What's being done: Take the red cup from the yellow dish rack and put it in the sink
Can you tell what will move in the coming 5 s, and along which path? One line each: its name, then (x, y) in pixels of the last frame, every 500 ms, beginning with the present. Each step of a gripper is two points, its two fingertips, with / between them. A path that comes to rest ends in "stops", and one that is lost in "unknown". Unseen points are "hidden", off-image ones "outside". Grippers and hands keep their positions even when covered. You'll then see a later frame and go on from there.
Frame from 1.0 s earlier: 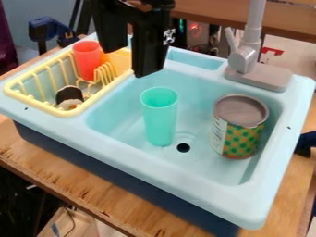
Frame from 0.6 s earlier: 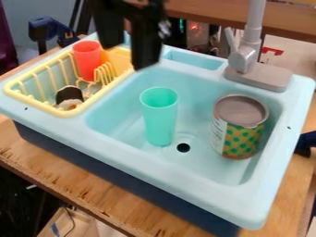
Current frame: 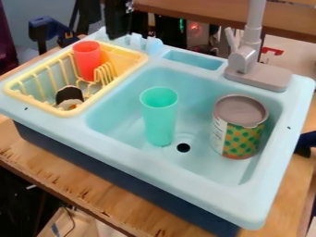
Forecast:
red plastic cup: (88, 61) (88, 61) (88, 61) (87, 61) (87, 61) (85, 56) (97, 23) (136, 15) (181, 73) (189, 114) (205, 135)
black robot gripper: (91, 27)/(117, 38) (91, 34)/(116, 45) (92, 48)/(116, 60) (89, 50)/(108, 59) (86, 52)/(100, 58) (87, 48)/(95, 52) outside (147, 1)/(154, 5) (184, 70)/(191, 75) (193, 113)/(199, 120) (208, 136)/(214, 143)

